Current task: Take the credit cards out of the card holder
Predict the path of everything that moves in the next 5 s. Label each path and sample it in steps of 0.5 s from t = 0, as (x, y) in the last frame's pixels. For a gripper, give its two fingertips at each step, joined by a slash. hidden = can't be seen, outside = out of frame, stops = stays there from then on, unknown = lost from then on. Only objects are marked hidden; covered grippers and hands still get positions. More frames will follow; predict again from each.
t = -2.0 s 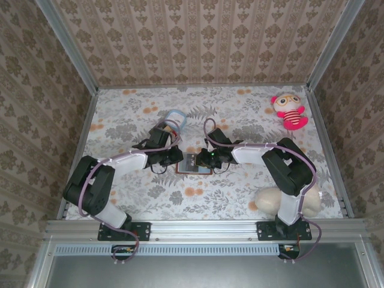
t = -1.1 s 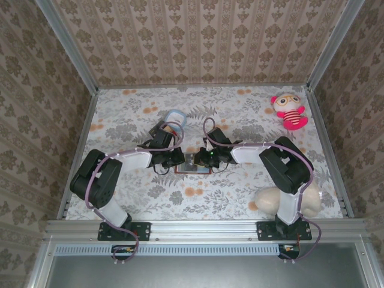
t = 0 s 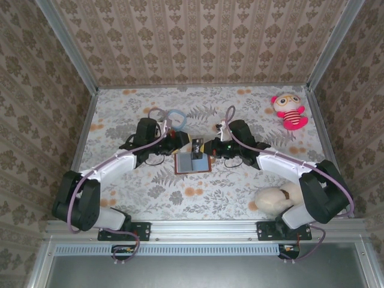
black credit card: (197, 149) (191, 143) (189, 142) (177, 137) (166, 132) (154, 128) stops
robot's left gripper: (181, 146)/(190, 141) (190, 140)/(193, 137) (189, 136)/(189, 136) (168, 128)/(168, 128) (160, 126)/(160, 126) (158, 123)/(158, 123) (160, 125)/(160, 125) (156, 124)/(162, 129) (145, 116)/(162, 119) (141, 144)/(159, 138) (159, 155)/(172, 148)
robot's right gripper: (202, 150)/(202, 150) (196, 143)/(196, 143) (196, 143)/(199, 145) (216, 137)/(232, 141) (229, 144)/(247, 147) (230, 147)/(248, 150) (230, 147)/(248, 150) (230, 148)/(247, 151) (228, 147)/(244, 150) (203, 156)/(219, 157) (196, 161)/(210, 163)

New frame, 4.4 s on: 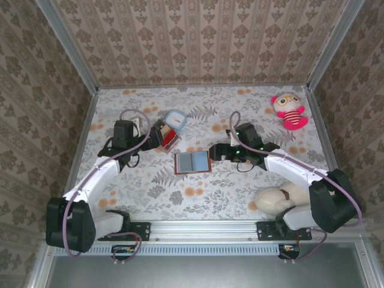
robot's left gripper: (141, 140)/(159, 136) (154, 154)/(168, 146) (174, 162)/(182, 157) (177, 165)/(184, 161) (180, 163)/(185, 160) (186, 163)/(190, 160) (189, 161)/(191, 159) (198, 157)/(203, 155) (181, 153)/(189, 150) (177, 161)/(186, 157) (178, 163)/(187, 158)
robot's right gripper: (210, 154)/(226, 155) (195, 162)/(210, 163) (197, 163)/(208, 164) (198, 163)/(208, 164) (198, 163)/(208, 164) (198, 163)/(208, 165) (201, 163)/(207, 164) (211, 155)/(216, 157) (206, 156)/(212, 158) (199, 160)/(208, 162) (200, 163)/(209, 165)

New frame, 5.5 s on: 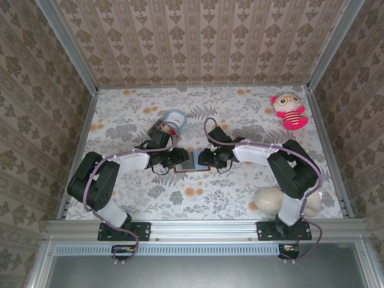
black credit card: (188, 161) (188, 160) (190, 159) (196, 159) (197, 159) (197, 160) (197, 159) (197, 159) (196, 159) (189, 156) (177, 146)
robot's left gripper: (181, 162)/(188, 159) (184, 160)/(189, 157) (197, 157)/(201, 154) (191, 154)/(195, 152) (191, 157)/(192, 156) (187, 160)/(190, 158) (188, 158)/(193, 154) (190, 159)/(194, 157) (193, 159)/(193, 159) (187, 157)/(187, 157) (176, 145)/(176, 145)
robot's right gripper: (200, 163)/(209, 165) (201, 163)/(209, 165) (210, 153)/(218, 155) (211, 155)/(217, 156) (202, 158)/(207, 159) (200, 163)/(205, 163) (200, 163)/(204, 163) (201, 163)/(204, 163) (201, 163)/(204, 163) (201, 162)/(205, 163) (198, 153)/(207, 154)

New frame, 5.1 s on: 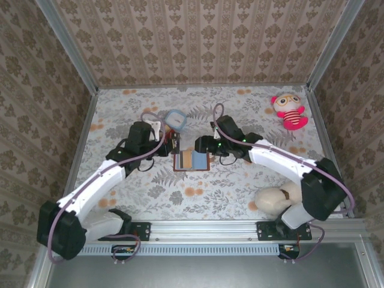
black credit card: (174, 143) (157, 129) (154, 124) (155, 126) stops
robot's left gripper: (172, 143)/(172, 143) (152, 126)/(152, 126) (154, 121)/(154, 121) (154, 121)/(154, 121) (153, 126)/(154, 126) (148, 124)/(155, 128) (143, 116)/(158, 118) (147, 145)/(166, 141) (153, 157)/(171, 153) (157, 158)/(173, 154) (170, 162)/(178, 160)
robot's right gripper: (197, 147)/(210, 149) (214, 143)/(233, 148) (217, 144)/(236, 149) (217, 143)/(235, 149) (215, 143)/(233, 149) (214, 142)/(232, 149) (212, 144)/(228, 150) (192, 159)/(200, 161) (189, 161)/(193, 162) stops

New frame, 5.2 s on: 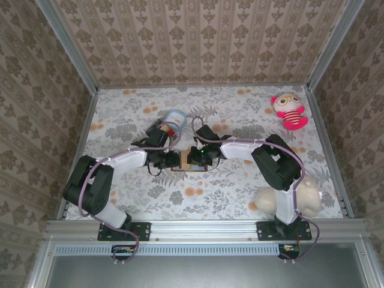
gold credit card with black stripe: (184, 160) (184, 160) (186, 160) (187, 159) (187, 158) (187, 158) (187, 158) (189, 158) (190, 152) (192, 143) (193, 136)
robot's left gripper: (171, 164)/(177, 163) (174, 164)/(177, 164) (172, 165)/(176, 164) (172, 159)/(176, 159) (180, 158)/(181, 157) (178, 159)/(180, 158) (179, 159)/(180, 159) (176, 159)/(181, 159) (175, 158)/(185, 156) (181, 141)/(192, 136) (190, 136)/(194, 134)
robot's right gripper: (189, 163)/(191, 163) (189, 163)/(189, 164) (193, 163)/(193, 163) (193, 161)/(197, 162) (193, 158)/(196, 160) (192, 159)/(195, 160) (189, 159)/(192, 160) (191, 159)/(191, 159) (206, 158)/(206, 158) (200, 144)/(201, 144) (198, 137)/(199, 137)

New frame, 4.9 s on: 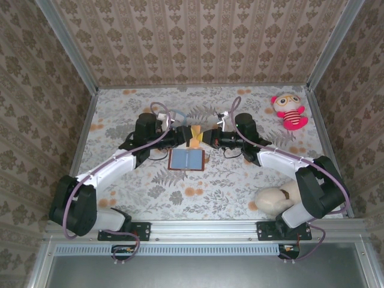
gold credit card with black stripe: (193, 136) (193, 135) (186, 135) (167, 129) (160, 130) stops
robot's left gripper: (190, 137)/(195, 134) (191, 135)/(191, 135) (182, 134)/(182, 134) (160, 126)/(160, 126) (156, 131)/(156, 131) (158, 130)/(158, 130) (156, 130)/(159, 132) (147, 117)/(160, 120) (141, 137)/(160, 136) (145, 153)/(161, 148) (152, 158)/(163, 153)
robot's right gripper: (198, 138)/(198, 138) (199, 138)/(200, 138) (203, 138)/(212, 144) (208, 138)/(221, 145) (209, 138)/(222, 146) (210, 138)/(223, 145) (209, 140)/(221, 148) (208, 141)/(221, 149) (201, 144)/(217, 149) (183, 154)/(200, 156) (189, 160)/(204, 161)

